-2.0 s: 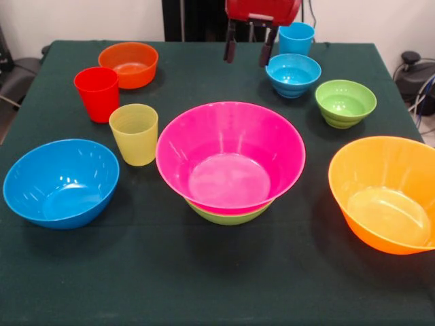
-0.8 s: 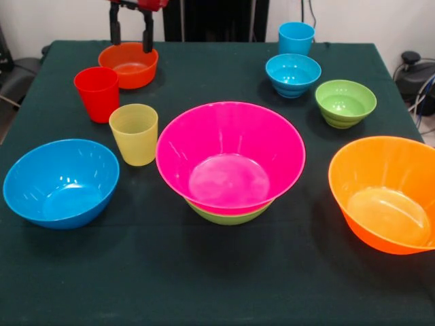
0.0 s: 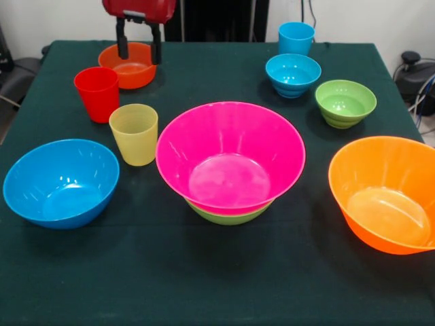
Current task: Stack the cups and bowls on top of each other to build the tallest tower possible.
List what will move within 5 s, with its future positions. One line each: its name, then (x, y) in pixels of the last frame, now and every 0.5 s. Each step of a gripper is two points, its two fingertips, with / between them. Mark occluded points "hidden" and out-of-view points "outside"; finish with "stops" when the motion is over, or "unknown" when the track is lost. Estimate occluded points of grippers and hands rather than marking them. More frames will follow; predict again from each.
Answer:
gripper: (153, 65)/(130, 61) (122, 72)/(97, 67) (96, 75)/(73, 70) (111, 85)/(89, 81) (123, 90)/(100, 87) (124, 91)/(101, 88) (126, 91)/(102, 88) (125, 91)/(103, 88) (115, 81)/(94, 76) stops

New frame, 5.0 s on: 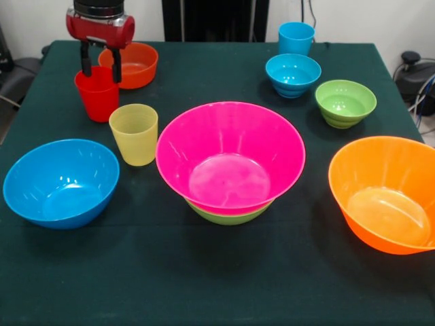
gripper: (115, 82)/(94, 78) (118, 83)/(97, 79) (119, 84)/(98, 80) (125, 85)/(103, 82) (134, 85)/(113, 82) (137, 85)/(116, 83) (142, 86)/(120, 84) (146, 90)/(125, 88) (139, 95)/(117, 93) (125, 98)/(112, 96) (112, 98)/(112, 98)

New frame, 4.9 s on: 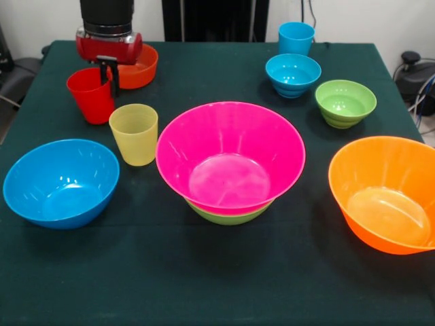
red cup: (92, 96) (83, 80) (82, 56) (107, 41) (149, 56) (192, 63) (223, 70) (214, 78) (205, 97) (213, 116) (208, 119)
gripper: (114, 98)/(114, 98) (109, 97)/(109, 97) (100, 71)/(100, 71) (123, 45)/(123, 45) (163, 51)/(163, 51) (214, 69)/(214, 69) (256, 70)/(256, 70) (251, 78)/(251, 78) (234, 90)/(234, 90) (238, 118)/(238, 118) (240, 125)/(240, 125)

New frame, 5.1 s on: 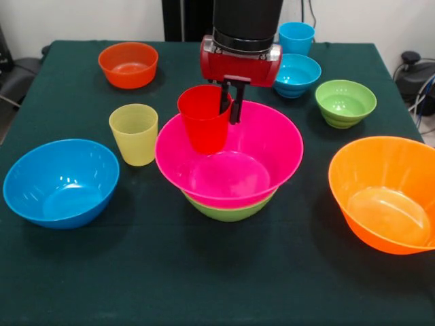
red cup: (205, 119) (202, 123) (202, 125) (217, 145) stops
gripper: (231, 122)/(231, 122) (227, 126)/(227, 126) (229, 128)/(229, 128) (244, 131)/(217, 127) (247, 140)/(220, 136) (249, 142)/(222, 138) (252, 120)/(221, 116) (245, 75)/(212, 70) (186, 41)/(156, 36) (142, 38)/(117, 33) (149, 36)/(126, 32)

